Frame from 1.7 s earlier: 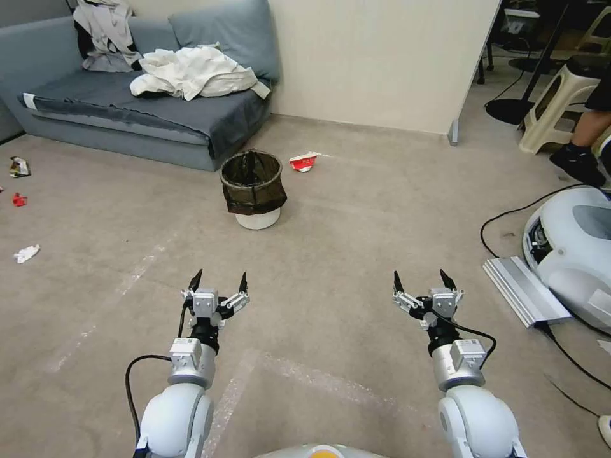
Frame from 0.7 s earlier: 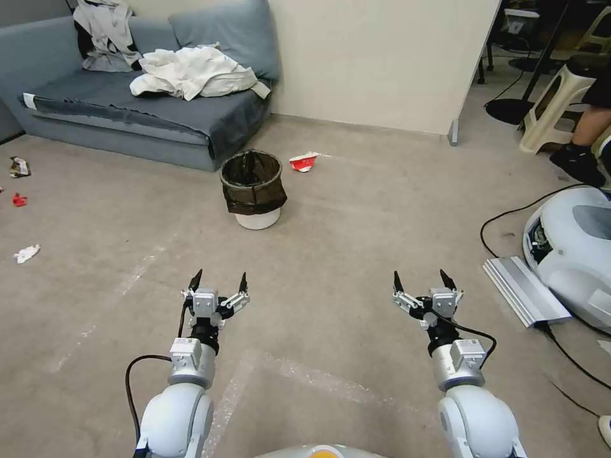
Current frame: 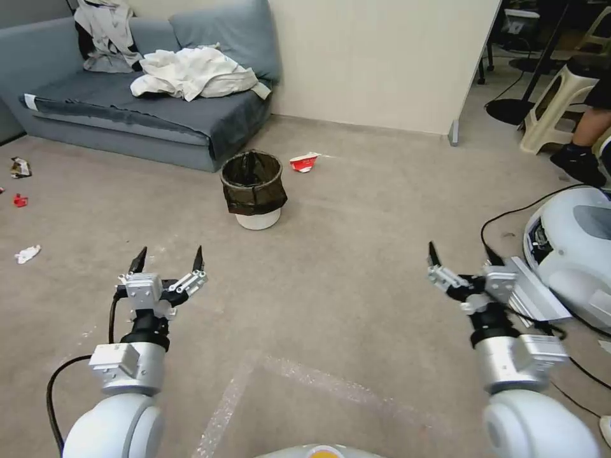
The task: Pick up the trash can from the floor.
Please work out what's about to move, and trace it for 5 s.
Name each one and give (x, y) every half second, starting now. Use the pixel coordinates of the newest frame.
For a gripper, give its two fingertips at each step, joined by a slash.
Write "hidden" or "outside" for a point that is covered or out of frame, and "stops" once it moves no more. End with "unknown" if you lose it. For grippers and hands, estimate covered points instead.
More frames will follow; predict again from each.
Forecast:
trash can with black liner: (254, 190) (258, 189) (262, 188) (272, 187) (287, 186) (286, 191) (285, 201) (284, 216) (281, 237) (279, 262) (277, 290)
robot's left gripper: (147, 249)/(202, 247) (121, 239)/(185, 238) (125, 254)/(187, 254) (126, 256)/(188, 256) (125, 255)/(188, 255) (124, 256)/(187, 255) (123, 256)/(186, 256) (120, 256)/(184, 255) stops
robot's right gripper: (489, 242)/(433, 238) (484, 252)/(428, 248) (484, 252)/(428, 248) (486, 251)/(430, 247) (485, 252)/(429, 248) (484, 252)/(428, 248) (481, 254)/(426, 250) stops

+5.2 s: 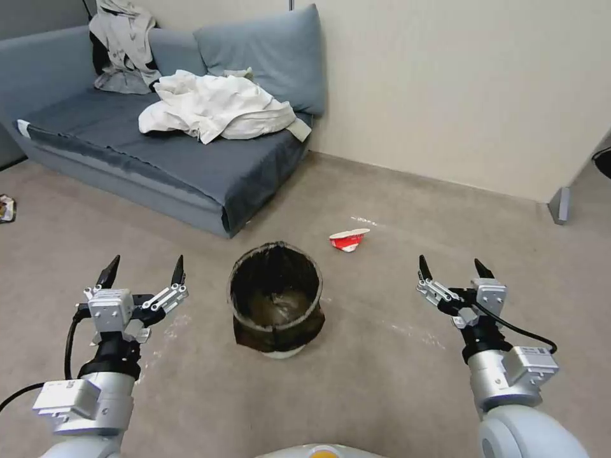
trash can with black liner: (276, 300) (276, 302) (276, 303) (276, 303) (276, 303) (276, 303) (276, 303) (276, 303) (276, 303) (278, 303) (272, 277)
robot's left gripper: (120, 257)/(183, 256) (123, 250)/(183, 249) (165, 254)/(212, 254) (206, 272)/(247, 271) (211, 281)/(250, 282) (219, 285)/(257, 285) (220, 290)/(257, 290) (222, 299)/(252, 297) (232, 298)/(241, 297) (236, 297)/(237, 297) (232, 270)/(232, 270)
robot's right gripper: (477, 256)/(423, 252) (476, 256)/(422, 252) (473, 258)/(421, 254) (468, 259)/(417, 255) (463, 262)/(413, 258) (458, 262)/(409, 257) (458, 262)/(409, 257) (462, 261)/(412, 256) stops

